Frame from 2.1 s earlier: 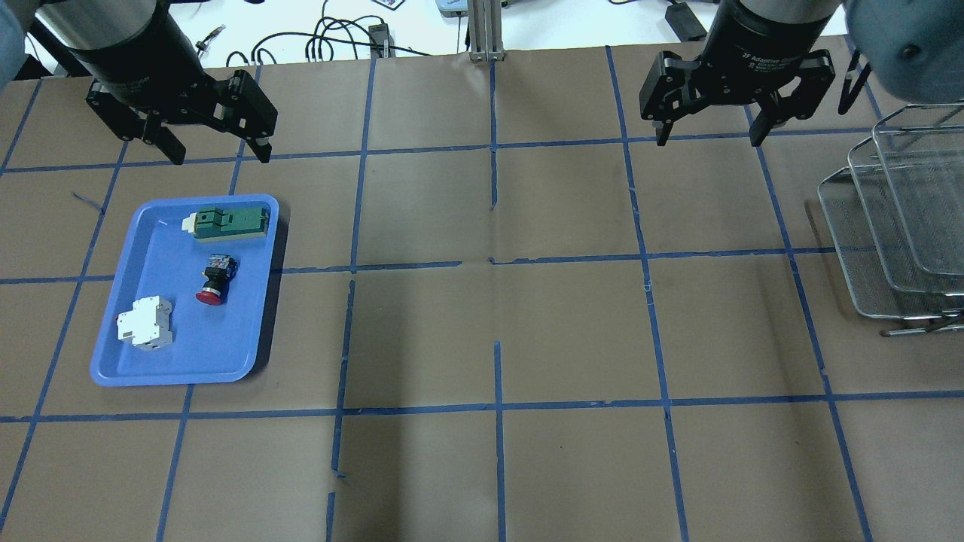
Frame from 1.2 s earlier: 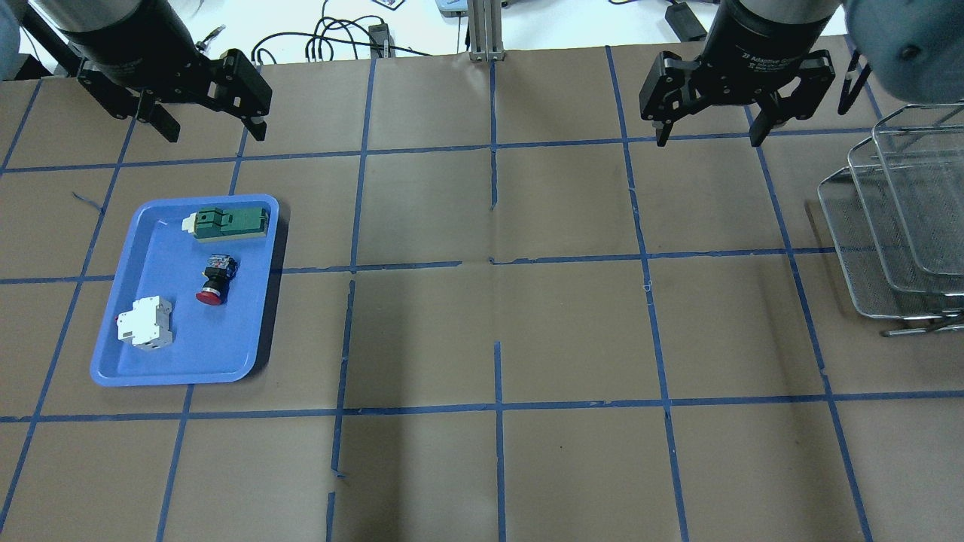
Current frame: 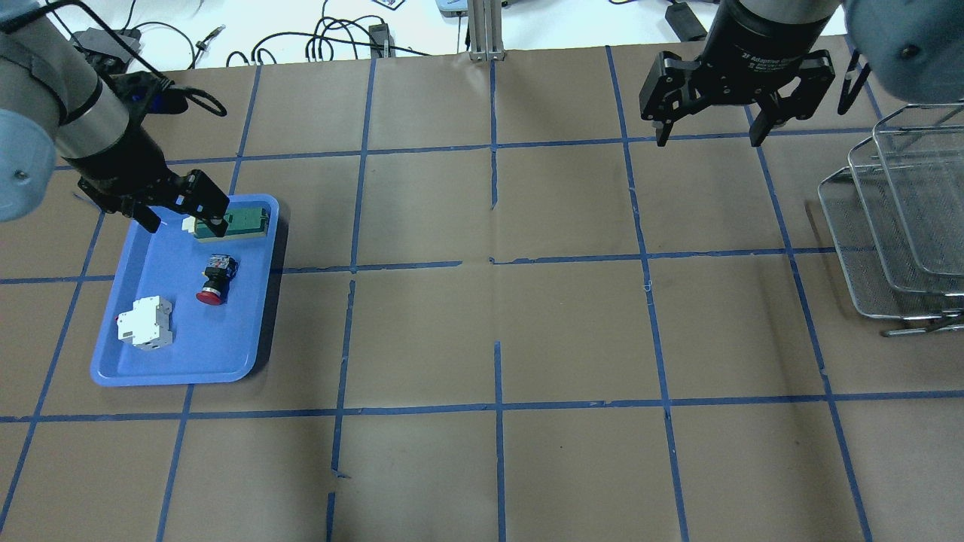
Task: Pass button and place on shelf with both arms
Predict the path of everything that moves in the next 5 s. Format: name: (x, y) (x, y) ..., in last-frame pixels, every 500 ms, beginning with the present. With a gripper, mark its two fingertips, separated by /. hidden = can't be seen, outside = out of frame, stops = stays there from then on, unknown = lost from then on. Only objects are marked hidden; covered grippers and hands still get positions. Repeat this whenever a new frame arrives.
red-capped black push button: (215, 280) (215, 280) (215, 280) (215, 280) (215, 280) (213, 271) (275, 258) (352, 243) (422, 235) (491, 228) (549, 220)
robot's left gripper: (159, 237)/(217, 243) (177, 251)/(226, 261) (183, 273)/(229, 283) (188, 289)/(233, 297) (193, 296)/(234, 300) (203, 292)/(224, 295) (233, 268)/(254, 271) (337, 268)/(356, 266) (477, 259)/(493, 245) (548, 259)/(557, 241) (559, 254)/(565, 237)
robot's right gripper: (666, 139)/(753, 139) (666, 139)/(753, 138) (666, 139)/(753, 139) (666, 138)/(753, 138) (666, 139)/(753, 138) (666, 138)/(753, 138) (666, 138)/(753, 138) (666, 138)/(753, 138) (666, 135)/(752, 135) (644, 130)/(726, 138) (606, 111)/(678, 135)

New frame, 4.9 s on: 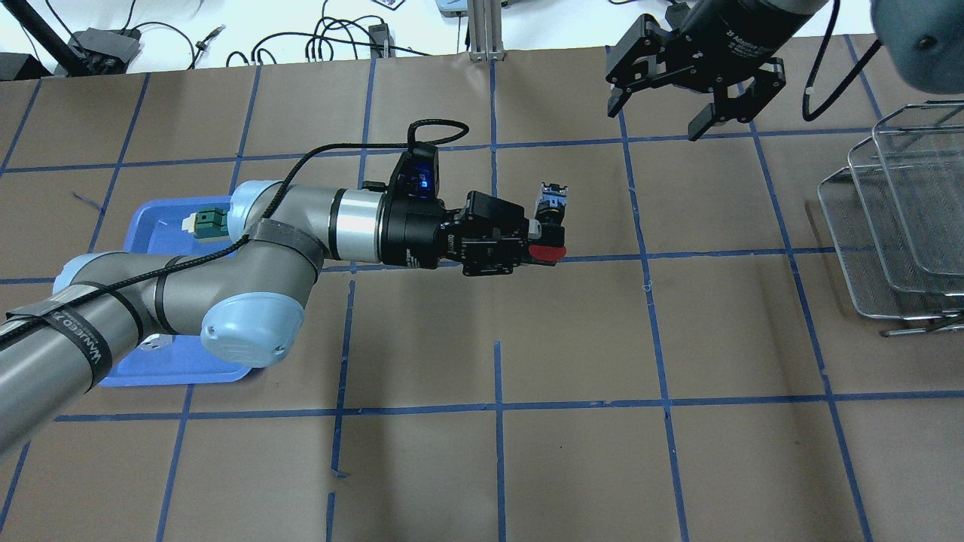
red-capped black push button: (550, 223) (544, 203) (542, 195) (542, 194) (542, 194) (553, 186) (569, 173) (586, 160) (743, 141) (859, 159) (936, 194)
robot's left gripper: (559, 256)/(565, 239) (558, 233)/(560, 213) (556, 228)/(558, 208) (556, 227)/(558, 208) (556, 227)/(558, 208) (555, 227)/(557, 204) (543, 235)/(546, 188) (481, 186)/(483, 131) (412, 201)/(442, 161) (327, 210)/(385, 192) (228, 189)/(303, 184)
robot's right gripper: (613, 111)/(688, 133) (564, 126)/(628, 155) (531, 132)/(593, 170) (509, 153)/(573, 187) (514, 166)/(562, 190) (522, 177)/(550, 190) (525, 176)/(548, 188) (563, 143)/(585, 156) (719, 114)/(746, 116) (866, 149)/(891, 144) (928, 176)/(955, 172)

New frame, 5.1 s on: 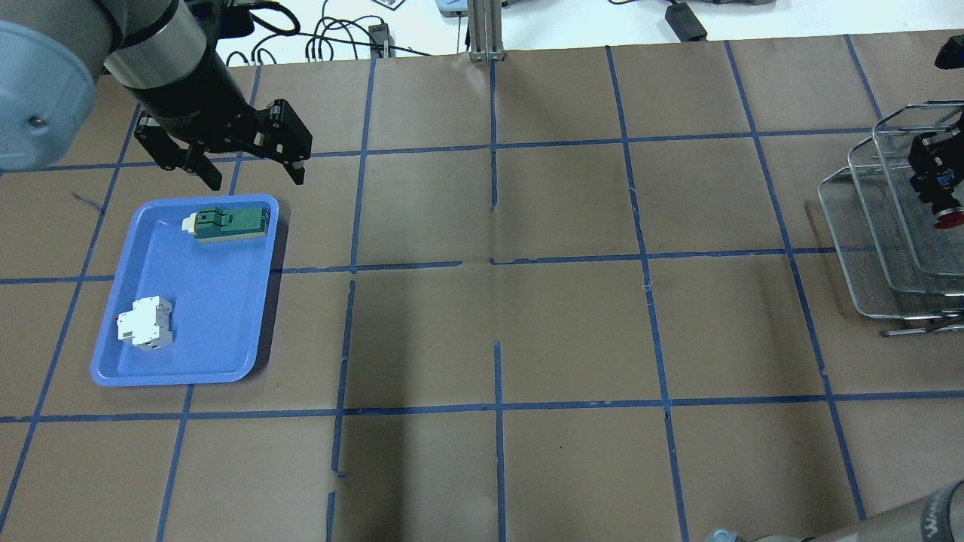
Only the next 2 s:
robot's left gripper: (224, 186)/(299, 181) (212, 185)/(289, 181) (205, 192)/(284, 192) stops
robot's right gripper: (929, 179)/(960, 174) (927, 182)/outside (876, 145)/(956, 136) (745, 126)/(833, 124) (689, 118)/(776, 119)

